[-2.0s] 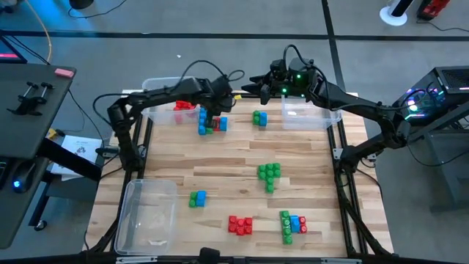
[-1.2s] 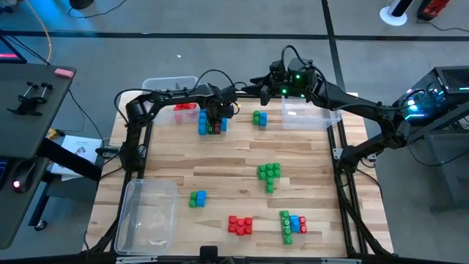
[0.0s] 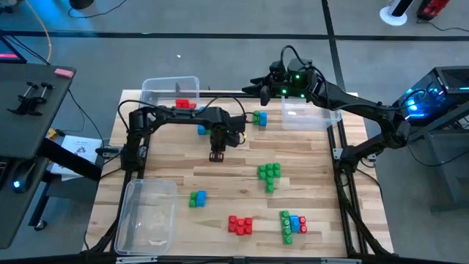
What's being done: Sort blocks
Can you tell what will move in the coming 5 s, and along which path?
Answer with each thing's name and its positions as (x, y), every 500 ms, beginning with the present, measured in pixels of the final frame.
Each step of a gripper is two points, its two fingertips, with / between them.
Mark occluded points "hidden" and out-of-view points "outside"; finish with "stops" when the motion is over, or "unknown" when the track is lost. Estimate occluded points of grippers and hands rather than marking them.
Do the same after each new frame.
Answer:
red block: (217, 152) (218, 148) (218, 148) (219, 145) (221, 138) (208, 122) (174, 95) (182, 100) stops
robot's left gripper: (219, 151)/(219, 151) (218, 140)/(218, 140) (214, 144)/(221, 147) (212, 147)/(222, 151) (213, 151)/(215, 153) (191, 100)/(194, 102) (167, 97)/(174, 100) (186, 93)/(194, 96) (218, 144)/(220, 148) (224, 188)/(224, 188) (223, 186)/(223, 186)
robot's right gripper: (246, 86)/(250, 82) (247, 86)/(251, 82) (251, 83)/(255, 80) (252, 85)/(256, 81) (252, 85)/(256, 81) (251, 83)/(255, 80) (241, 90)/(244, 88) (235, 123)/(236, 118) (257, 200)/(256, 197) (248, 227)/(248, 227) (248, 218)/(248, 218)

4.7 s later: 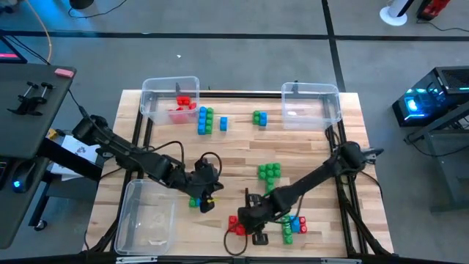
red block: (248, 225) (246, 213) (243, 201) (240, 191) hidden hidden hidden hidden hidden (215, 173) (209, 150)
robot's left gripper: (223, 187)/(223, 187) (222, 186)/(222, 186) (211, 174)/(211, 174) (211, 170)/(211, 170) (211, 170)/(211, 170) (211, 170)/(211, 170) (212, 170)/(212, 170) (211, 170)/(211, 170) (211, 170)/(211, 170) (194, 148)/(194, 148) (193, 142)/(195, 148)
robot's right gripper: (248, 226)/(248, 226) (247, 205)/(247, 205) (239, 186)/(239, 186) (239, 184)/(239, 184) (241, 186)/(241, 186) (241, 187)/(241, 187) (241, 188)/(241, 188) (237, 188)/(237, 188) (233, 184)/(233, 184) (218, 169)/(218, 169) (213, 146)/(213, 146)

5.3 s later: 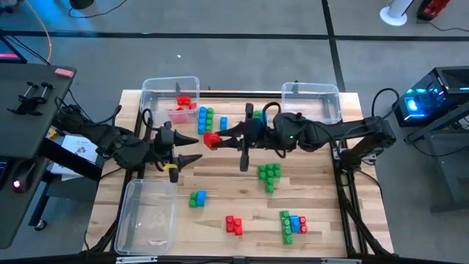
red block: (211, 140) (210, 140) (210, 142) (207, 140) (203, 136) (198, 128) (178, 103) (171, 86) (173, 104) stops
robot's left gripper: (199, 141)/(202, 155) (205, 136)/(207, 154) (212, 136)/(212, 154) (212, 133)/(212, 151) (212, 137)/(212, 142) (205, 129)/(206, 134) (175, 103)/(179, 106) (166, 92)/(170, 94) (168, 90)/(181, 95) (206, 135)/(209, 148) (219, 199)/(218, 216)
robot's right gripper: (216, 134)/(216, 134) (215, 134)/(215, 134) (214, 136)/(214, 136) (211, 138)/(211, 138) (208, 136)/(208, 136) (215, 119)/(217, 113) (227, 127)/(230, 116) (228, 136)/(230, 125) (229, 144)/(230, 133) (234, 168)/(235, 157) (242, 213)/(242, 211)

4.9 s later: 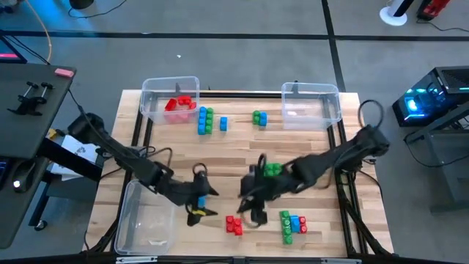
red block: (238, 227) (238, 227) (238, 227) (238, 227) (238, 210) (238, 198) hidden hidden hidden hidden (229, 181)
robot's left gripper: (219, 196)/(218, 213) (220, 193)/(220, 210) (220, 192)/(220, 209) (220, 192)/(220, 209) (218, 194)/(217, 211) (205, 175)/(206, 191) (205, 173)/(206, 189) (211, 186)/(206, 202) (200, 212)/(191, 224) (202, 209)/(193, 222) (200, 205)/(191, 220)
robot's right gripper: (239, 204)/(239, 199) (239, 233)/(239, 233) (238, 224)/(238, 224) (237, 224)/(237, 224) (240, 209)/(240, 209) (236, 182)/(236, 182) (242, 185)/(242, 185) (233, 179)/(233, 179) (234, 181)/(234, 181) (234, 182)/(234, 182) (235, 176)/(235, 176)

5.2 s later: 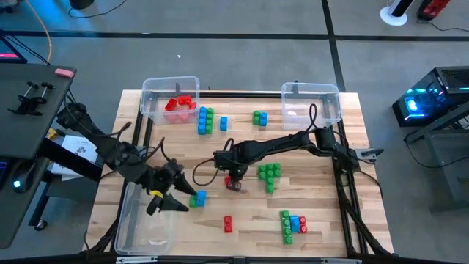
red block: (229, 181) (219, 177) (214, 169) (193, 120) (190, 114) (187, 107) (186, 103) (187, 103) (189, 104) stops
robot's left gripper: (196, 195)/(189, 210) (184, 172)/(179, 188) (186, 165)/(184, 181) (173, 118)/(178, 133) (170, 100)/(178, 110) (171, 94)/(179, 104) (171, 94)/(179, 105) (170, 94)/(179, 105) (170, 94)/(179, 105) (170, 93)/(179, 105) (168, 98)/(176, 111)
robot's right gripper: (234, 176)/(234, 176) (225, 173)/(225, 173) (220, 165)/(220, 165) (199, 118)/(199, 118) (198, 95)/(198, 95) (193, 95)/(193, 95) (194, 98)/(194, 98) (193, 94)/(193, 94) (195, 106)/(195, 106) (194, 99)/(194, 99) (214, 81)/(214, 81)

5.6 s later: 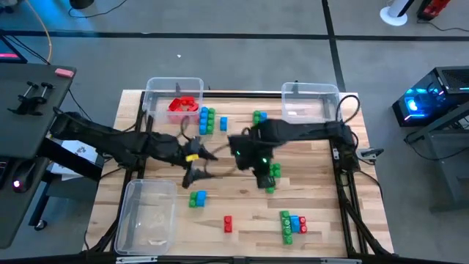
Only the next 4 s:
red block: (228, 224) hidden hidden hidden hidden hidden (181, 96) (173, 96) (172, 100)
robot's left gripper: (217, 161)/(215, 176) (230, 200)/(220, 216) (238, 220)/(224, 229) (234, 219)/(222, 227) (229, 218)/(226, 221) (216, 133)/(216, 138) (168, 95)/(174, 98) (174, 87)/(186, 92) (220, 148)/(219, 160)
robot's right gripper: (259, 177)/(259, 177) (285, 202)/(285, 202) (280, 211)/(280, 211) (278, 211)/(278, 211) (277, 209)/(277, 209) (276, 209)/(276, 209) (272, 203)/(272, 203) (270, 203)/(270, 203) (292, 236)/(292, 236)

